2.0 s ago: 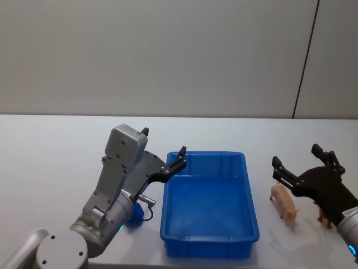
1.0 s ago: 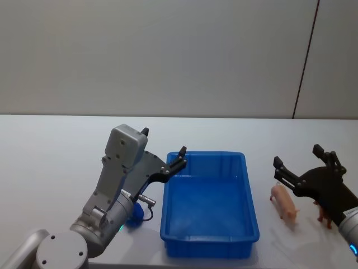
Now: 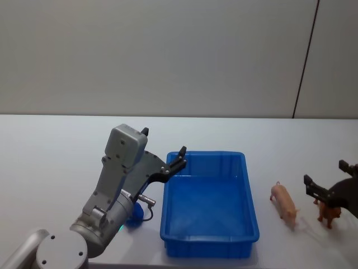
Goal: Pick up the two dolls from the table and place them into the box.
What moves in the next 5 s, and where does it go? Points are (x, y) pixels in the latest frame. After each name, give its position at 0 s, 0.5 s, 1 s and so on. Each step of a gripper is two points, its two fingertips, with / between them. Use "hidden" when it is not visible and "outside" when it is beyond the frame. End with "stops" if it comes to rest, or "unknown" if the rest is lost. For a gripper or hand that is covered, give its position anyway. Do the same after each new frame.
brown toy horse: (328, 207) (328, 207) (328, 207) (328, 202) (330, 190) (308, 170) (280, 148) (244, 163) (215, 225) (215, 221) (215, 221)
right gripper: (306, 176)/(341, 161) (314, 192)/(348, 177) (318, 205)/(347, 190) (320, 207)/(344, 196) (323, 196)/(345, 192) (302, 178)/(324, 173) (274, 159)/(298, 151) (238, 174)/(261, 165) (223, 183)/(251, 162) (240, 181)/(272, 160) (263, 187)/(295, 169)

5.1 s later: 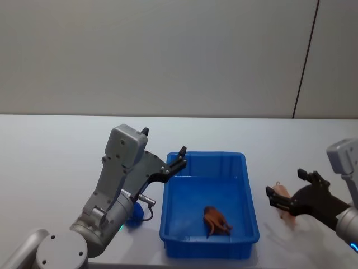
pink toy pig: (284, 203) (284, 203) (284, 203) (279, 188) (275, 174) (269, 165) (252, 177) (236, 190) (223, 200) stops
left gripper: (147, 129)/(185, 147) (147, 129)/(185, 147) (147, 129)/(185, 147) (147, 129)/(185, 147) (147, 129)/(185, 147) (147, 129)/(185, 147) (147, 129)/(185, 147) (147, 129)/(185, 147) (146, 131)/(184, 149) (142, 140)/(181, 157) (138, 149)/(177, 166)
right gripper: (267, 188)/(299, 171) (274, 205)/(304, 187) (272, 211)/(300, 196) (271, 196)/(294, 184) (269, 182)/(288, 173) (265, 170)/(282, 162) (254, 169)/(276, 158) (243, 169)/(270, 154) (237, 168)/(268, 151) (248, 166)/(280, 150) (260, 165)/(292, 149)

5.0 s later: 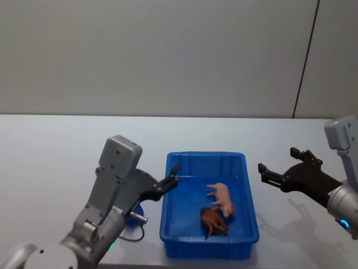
round blue toy: (133, 213) (133, 213) (133, 213) (133, 213) (133, 213) (133, 213) (130, 211) (129, 204) (135, 179) (157, 172) (187, 184)
left gripper: (138, 149)/(177, 166) (121, 170)/(159, 187) (109, 187)/(145, 203) (110, 194)/(143, 212) (115, 195)/(145, 214) (118, 197)/(146, 217) (122, 199)/(142, 214) (124, 194)/(140, 206) (131, 170)/(145, 181) (153, 143)/(168, 158) (181, 120)/(201, 141)

